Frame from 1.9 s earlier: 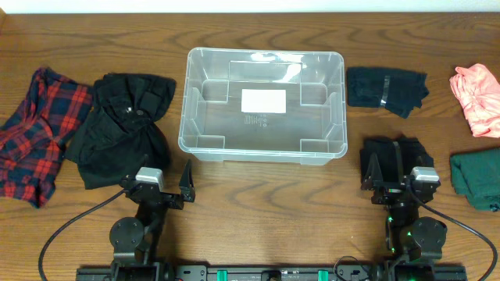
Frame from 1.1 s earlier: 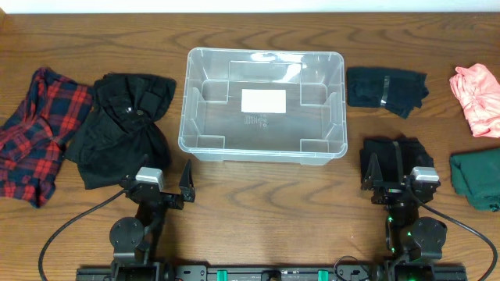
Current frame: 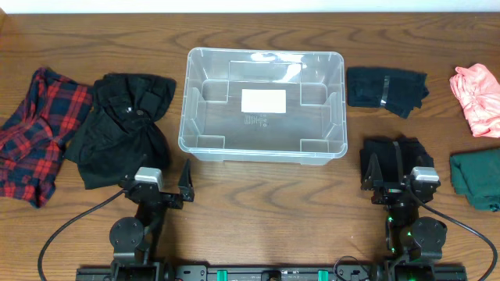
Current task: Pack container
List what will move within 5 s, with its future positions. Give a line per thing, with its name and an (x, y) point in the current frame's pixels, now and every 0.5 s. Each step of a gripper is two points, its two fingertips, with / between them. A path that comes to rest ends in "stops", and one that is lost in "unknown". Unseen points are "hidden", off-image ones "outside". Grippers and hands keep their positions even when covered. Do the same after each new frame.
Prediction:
large black garment: (123, 129) (123, 129) (123, 129) (123, 129) (123, 129) (125, 129) (124, 125) (136, 96) (233, 56) (254, 78) (265, 101)
robot's left gripper: (147, 155)/(187, 160) (143, 156)/(183, 157) (106, 108)/(148, 94) (117, 115)/(156, 106) (124, 121)/(159, 120) (124, 125)/(159, 125) (133, 125)/(136, 124) (108, 74)/(112, 74) (228, 59)/(231, 63) (260, 84)/(261, 87) (265, 103)/(266, 106)

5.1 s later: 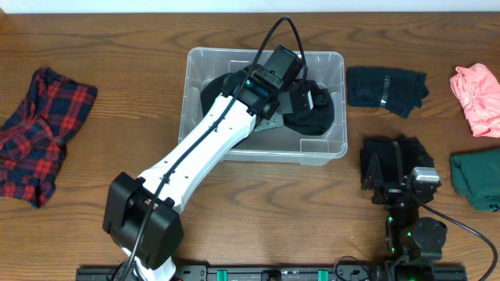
large black garment: (267, 105) (266, 116) stops
red plaid shirt: (41, 136) (41, 136) (41, 136) (41, 136) (41, 136) (41, 136) (38, 130) (52, 100) (104, 44) (262, 51) (277, 87)
robot's left gripper: (266, 104)/(267, 107) (266, 76)/(272, 103) (128, 33)/(170, 52) (59, 91)/(100, 101) (40, 132)/(80, 141) (36, 123)/(72, 137) (41, 119)/(43, 119) (55, 81)/(56, 81) (103, 19)/(105, 20) (251, 49)/(252, 51) (272, 72)/(272, 74)

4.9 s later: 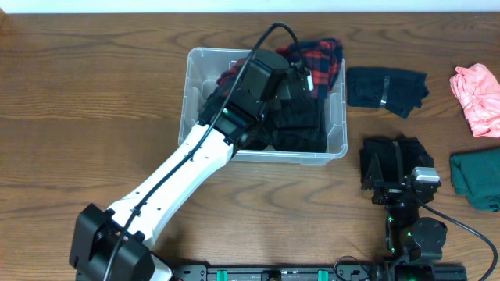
red plaid shirt: (277, 83) (275, 105) (274, 109) (273, 115) stops
robot's left gripper: (269, 67)/(269, 69) (282, 92)/(282, 99) (274, 74)/(292, 91) (283, 95)/(300, 103) (268, 121)/(272, 122) (268, 115)/(271, 116) (294, 82)/(298, 83) (297, 105)/(300, 107) (260, 65)/(293, 83) (103, 75)/(151, 75) (90, 99)/(127, 89)

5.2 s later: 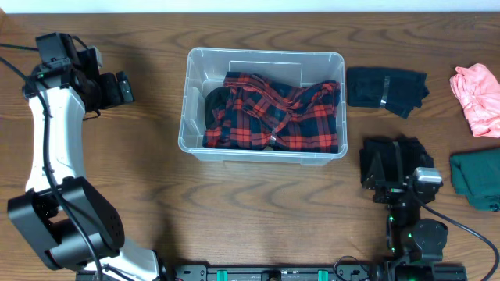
folded dark navy garment: (387, 90) (387, 90) (387, 90) (387, 90) (387, 90) (387, 90) (387, 90) (399, 86) (399, 61) (346, 40) (250, 37)
robot's right gripper: (377, 152)/(420, 156) (399, 130)/(447, 135) (396, 72)/(436, 82) (383, 86)/(419, 92) (390, 94)/(423, 106) (391, 96)/(413, 114) (399, 103)/(404, 109) (409, 97)/(409, 97) (429, 60)/(429, 60) (343, 18)/(343, 18) (244, 28)/(244, 28)

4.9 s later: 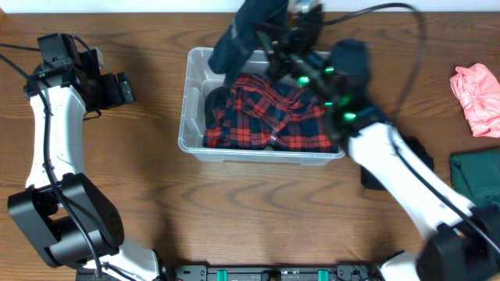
folded dark navy garment: (251, 34) (245, 52) (238, 69) (238, 77) (241, 76) (239, 81) stops
robot's right gripper: (252, 25)/(252, 25) (225, 43)/(225, 43) (219, 47)/(232, 45) (216, 73)/(244, 63) (247, 48)/(247, 48) (248, 79)/(248, 79) (250, 76)/(257, 73) (288, 38)/(335, 27) (431, 52)/(465, 76) (472, 96)/(495, 126) (491, 104)/outside

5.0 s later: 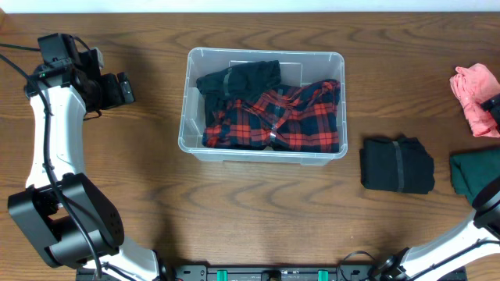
pink garment: (479, 100) (479, 100) (479, 97) (478, 89) (457, 62) (386, 32) (291, 42) (267, 48) (280, 60) (299, 86) (298, 87)
robot's right gripper: (491, 104)/outside (484, 108)/(498, 133) (492, 119)/(492, 119) (488, 111)/(488, 111) (474, 48)/(474, 48) (380, 9)/(380, 9) (293, 27)/(293, 27) (269, 37)/(269, 37) (281, 50)/(296, 39) (318, 42)/(338, 32) (288, 63)/(288, 63)

